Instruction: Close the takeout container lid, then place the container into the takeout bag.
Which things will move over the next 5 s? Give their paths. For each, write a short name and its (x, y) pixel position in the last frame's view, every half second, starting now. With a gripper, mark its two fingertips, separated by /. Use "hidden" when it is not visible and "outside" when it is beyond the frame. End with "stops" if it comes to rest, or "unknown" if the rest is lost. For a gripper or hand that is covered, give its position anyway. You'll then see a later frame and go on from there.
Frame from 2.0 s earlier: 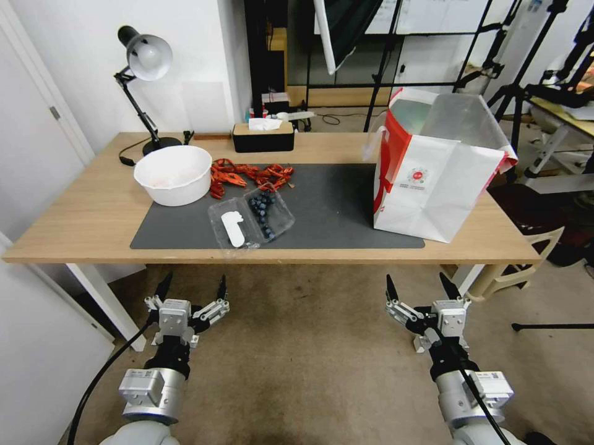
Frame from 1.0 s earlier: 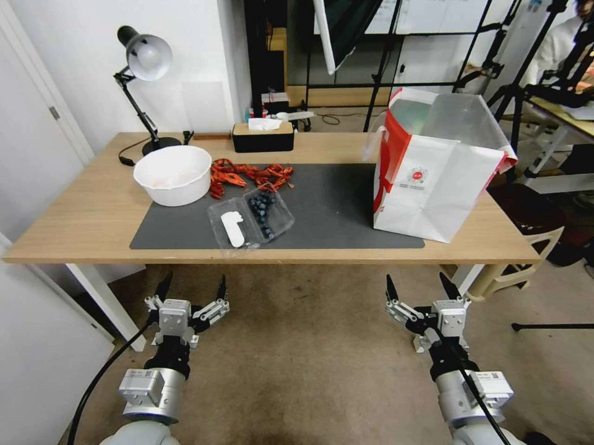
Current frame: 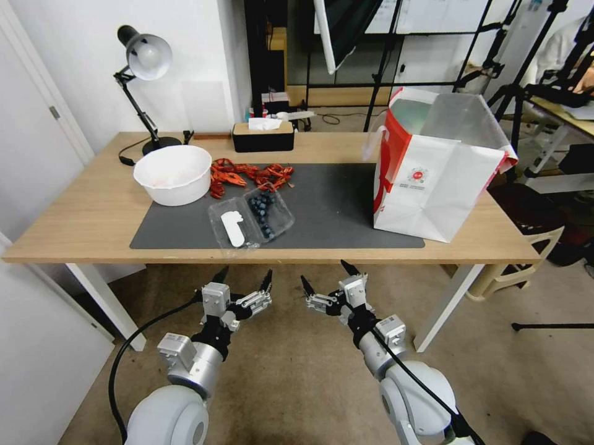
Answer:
robot's left gripper: (229, 267)/(271, 271) (232, 251)/(271, 254) (232, 249)/(271, 254) (223, 248)/(263, 253) (219, 251)/(259, 256) (208, 252)/(249, 255) (185, 252)/(226, 252) (180, 251)/(220, 251) (180, 248)/(220, 249) (179, 254)/(219, 255) (180, 257)/(219, 258)
robot's right gripper: (340, 262)/(302, 278) (343, 264)/(304, 280) (345, 266)/(307, 282) (342, 266)/(303, 281) (336, 261)/(298, 275) (323, 249)/(291, 252) (300, 235)/(276, 224) (279, 244)/(254, 229) (268, 245)/(242, 230) (264, 245)/(237, 230) (260, 245)/(233, 230)

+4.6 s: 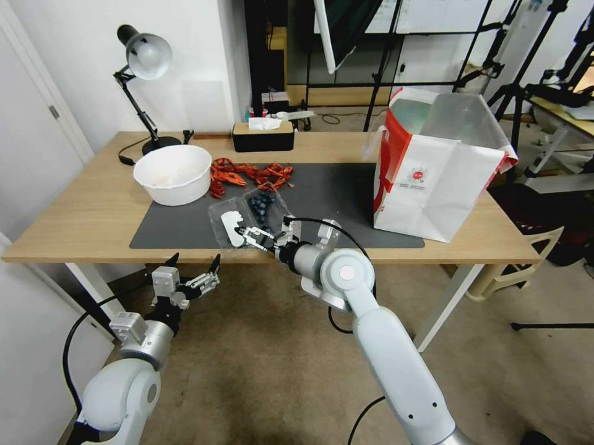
clear plastic container of blueberries: (251, 219) (251, 219) (252, 217) (248, 215) (244, 215) (239, 216) stops
robot's right gripper: (263, 245)/(236, 229) (259, 244)/(231, 229) (255, 240)/(228, 224) (241, 230)/(214, 215) (235, 235)/(206, 221) (231, 239)/(202, 225) (228, 237)/(200, 222) (228, 240)/(200, 225) (230, 245)/(201, 231) (228, 247)/(198, 232) (294, 235)/(260, 239)

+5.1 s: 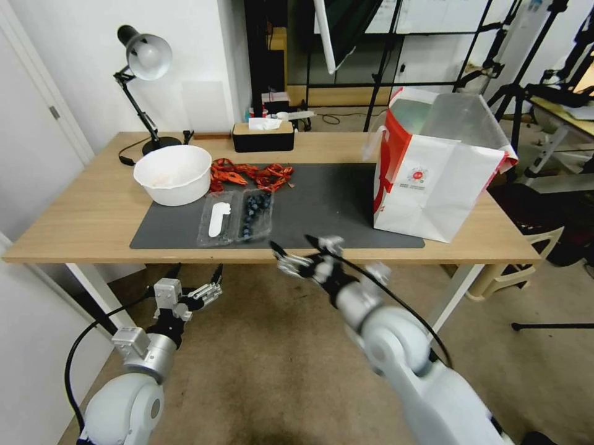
robot's left gripper: (182, 264)/(221, 264) (186, 263)/(226, 263) (209, 264)/(241, 252) (232, 253)/(247, 225) (240, 253)/(255, 225) (237, 247)/(251, 218) (235, 244)/(249, 216) (234, 244)/(248, 216) (230, 244)/(243, 216) (223, 239)/(237, 212) (211, 216)/(231, 195)
robot's right gripper: (308, 237)/(274, 245) (349, 257)/(311, 273) (355, 268)/(316, 284) (350, 271)/(312, 288) (352, 270)/(314, 287) (353, 270)/(315, 286) (354, 271)/(316, 287) (354, 270)/(316, 286) (351, 272)/(313, 288) stops

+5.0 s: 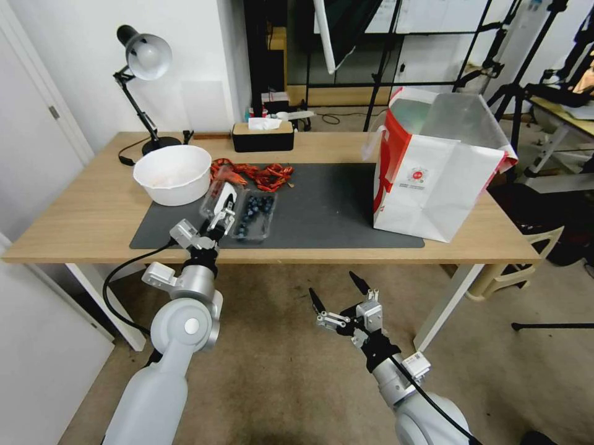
clear plastic container of blueberries: (239, 207) (253, 208) (256, 212) stops
robot's left gripper: (211, 216)/(231, 195) (251, 205)/(269, 188) (265, 221)/(281, 200) (265, 217)/(271, 209) (265, 216)/(265, 216) (265, 216)/(265, 216) (268, 216)/(268, 216) (268, 217)/(268, 217) (266, 217)/(266, 216) (263, 214)/(263, 214) (255, 218)/(255, 218)
robot's right gripper: (349, 274)/(310, 291) (351, 276)/(313, 292) (348, 272)/(310, 288) (350, 239)/(319, 242) (323, 200)/(305, 180) (302, 199)/(278, 181) (286, 215)/(259, 199) (281, 215)/(254, 201) (269, 216)/(247, 204) (262, 213)/(255, 209) (264, 210)/(264, 210)

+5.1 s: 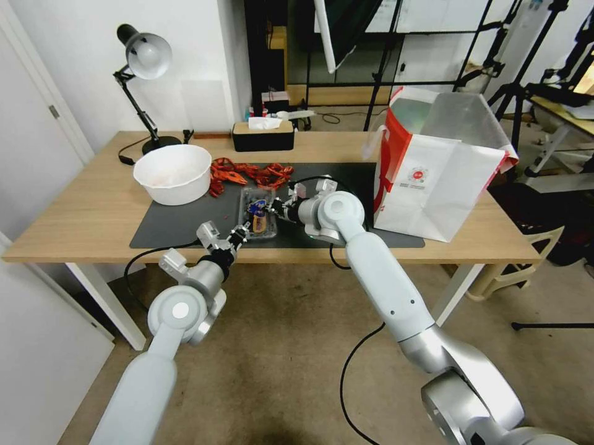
clear plastic container of blueberries: (258, 213) (262, 201) (275, 167) (340, 114) (438, 57) hidden hidden hidden hidden hidden hidden
robot's left gripper: (253, 219)/(253, 219) (235, 231)/(235, 231) (196, 248)/(215, 245) (170, 266)/(210, 264) (174, 271)/(212, 268) (176, 271)/(214, 268) (178, 268)/(216, 265) (176, 266)/(214, 263) (173, 263)/(211, 260) stops
robot's right gripper: (265, 209)/(265, 209) (268, 199)/(268, 199) (281, 158)/(281, 158) (337, 85)/(337, 85) (456, 54)/(455, 54) (462, 92)/(461, 91) (464, 112)/(440, 104) (467, 92)/(423, 84) (415, 107)/(369, 110) (394, 175)/(349, 182) (397, 226)/(351, 230)

